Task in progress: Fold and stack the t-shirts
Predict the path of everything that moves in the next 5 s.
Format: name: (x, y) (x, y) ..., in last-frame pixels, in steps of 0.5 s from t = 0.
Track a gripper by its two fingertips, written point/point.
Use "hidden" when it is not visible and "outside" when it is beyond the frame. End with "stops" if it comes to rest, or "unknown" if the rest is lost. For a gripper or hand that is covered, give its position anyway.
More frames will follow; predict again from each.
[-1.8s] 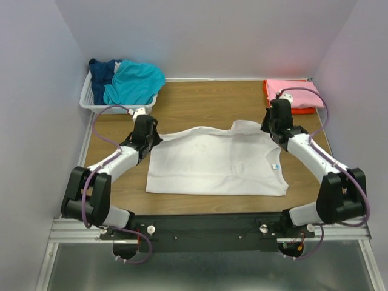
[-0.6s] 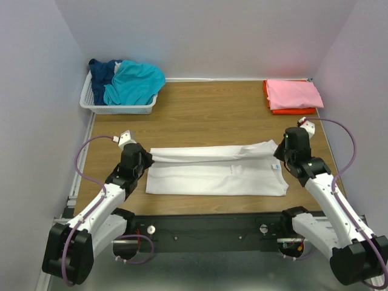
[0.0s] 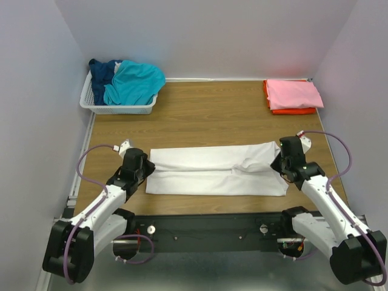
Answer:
white t-shirt: (217, 170) (217, 170) (217, 170) (217, 170) (217, 170) (216, 170) (214, 171) (213, 172) (214, 170) (211, 158) (206, 144)
robot's left gripper: (152, 165)/(153, 164) (139, 156)/(154, 145) (163, 154)/(179, 148) (160, 164)/(177, 157) (160, 164)/(177, 157) (159, 164)/(176, 157) (159, 164)/(175, 158) (155, 165)/(172, 158) (153, 167)/(170, 160) (154, 168)/(172, 162) (159, 178)/(175, 171)
robot's right gripper: (274, 163)/(276, 164) (270, 148)/(286, 161) (243, 156)/(260, 163) (237, 166)/(253, 173) (239, 167)/(254, 175) (227, 157)/(242, 163) (223, 168)/(237, 175) (226, 168)/(240, 174) (243, 173)/(261, 180) (238, 146)/(257, 150) (221, 120)/(238, 120)

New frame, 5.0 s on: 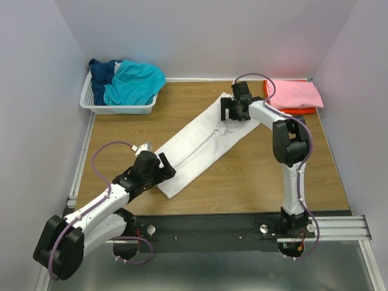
white t-shirt: (206, 144) (208, 144) (209, 143) (210, 142) (211, 141) (211, 141) (211, 141) (211, 141) (211, 141) (211, 139) (212, 137)
robot's left gripper: (159, 178)/(175, 171) (179, 180)/(196, 176) (201, 187)/(217, 189) (214, 186)/(230, 191) (196, 174)/(214, 178) (181, 190)/(192, 189) (186, 190)/(191, 189) (190, 191)/(190, 191) (190, 191)/(190, 191) (190, 193)/(190, 193) (191, 195)/(191, 195)
robot's right gripper: (221, 120)/(238, 120) (216, 115)/(232, 114) (207, 108)/(221, 104) (207, 108)/(221, 102) (226, 91)/(244, 89) (233, 150)/(249, 153) (231, 164)/(246, 169) (229, 173)/(244, 177) (231, 189)/(239, 191) (234, 194)/(234, 194) (232, 198)/(232, 198)

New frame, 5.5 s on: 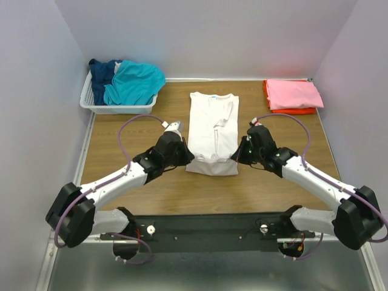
white t-shirt: (213, 134) (213, 132) (213, 129) (213, 128) stops
robot's left gripper: (194, 156)/(194, 156) (196, 136)/(196, 136) (193, 129)/(193, 129) (194, 128)/(194, 128) (192, 128)/(192, 128) (180, 124)/(197, 123) (186, 144)/(202, 144) (196, 154)/(211, 154) (197, 153)/(212, 154) (194, 145)/(210, 145) (182, 145)/(198, 144)
robot's right gripper: (232, 157)/(232, 157) (236, 137)/(236, 137) (237, 130)/(237, 130) (238, 130)/(238, 130) (234, 129)/(235, 129) (224, 122)/(242, 126) (208, 138)/(224, 140) (204, 131)/(220, 134) (202, 115)/(218, 118) (215, 112)/(232, 115) (230, 144)/(247, 148)

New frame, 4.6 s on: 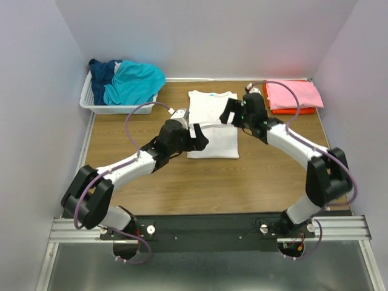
white t-shirt: (213, 126) (213, 126) (213, 126) (213, 126) (213, 128) (213, 146) (207, 155) (204, 152) (200, 146) (202, 144) (204, 140)
robot's left gripper: (191, 140)/(207, 141) (182, 148)/(197, 147) (186, 155)/(193, 155) (191, 155)/(191, 155) (191, 155)/(191, 155) (188, 177)/(188, 177) (179, 169)/(179, 169) (174, 147)/(174, 147) (170, 130)/(170, 130) (173, 123)/(173, 123) (181, 114)/(181, 114)
robot's right gripper: (221, 118)/(238, 121) (229, 147)/(246, 151) (228, 151)/(245, 155) (232, 155)/(241, 157) (236, 156)/(236, 157) (234, 179)/(234, 179) (237, 177)/(237, 177) (235, 149)/(235, 149) (232, 137)/(232, 137) (233, 135)/(233, 135) (236, 133)/(236, 133)

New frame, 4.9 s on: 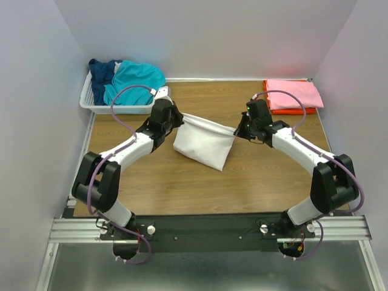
robot's left gripper: (181, 115)/(181, 115) (183, 111)/(183, 111) (170, 114)/(185, 111) (180, 115)/(196, 113) (183, 143)/(198, 141) (182, 147)/(196, 145) (177, 136)/(193, 134) (187, 115)/(202, 114) (188, 115)/(203, 113) (187, 106)/(202, 105) (184, 123)/(199, 121)
robot's right gripper: (236, 133)/(236, 133) (234, 131)/(234, 131) (224, 127)/(239, 132) (219, 122)/(234, 127) (212, 128)/(225, 134) (210, 121)/(224, 127) (212, 119)/(226, 123) (207, 146)/(221, 150) (207, 150)/(220, 155) (207, 151)/(220, 155) (207, 148)/(220, 151)

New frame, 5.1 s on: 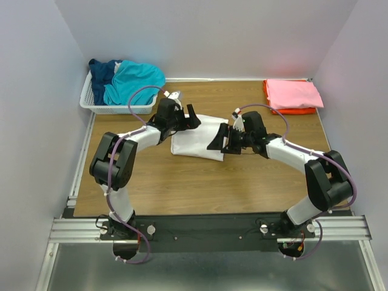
white t-shirt: (199, 138) (199, 138) (199, 138) (199, 138) (199, 138) (206, 134) (223, 124) (246, 109) (266, 101) (269, 85) (271, 79)
robot's left gripper: (184, 123)/(199, 122) (190, 117)/(205, 115) (190, 116)/(205, 114) (160, 94)/(179, 92) (153, 127)/(171, 122) (150, 128)/(168, 123) (147, 127)/(165, 121) (143, 127)/(162, 120) stops
robot's right gripper: (208, 148)/(220, 151) (208, 149)/(221, 152) (212, 147)/(227, 151) (215, 135)/(231, 140) (214, 140)/(228, 143) (214, 141)/(216, 141) (225, 130)/(225, 130) (261, 98)/(261, 98) (280, 87)/(280, 87) (285, 71)/(285, 71) (289, 63)/(289, 63)

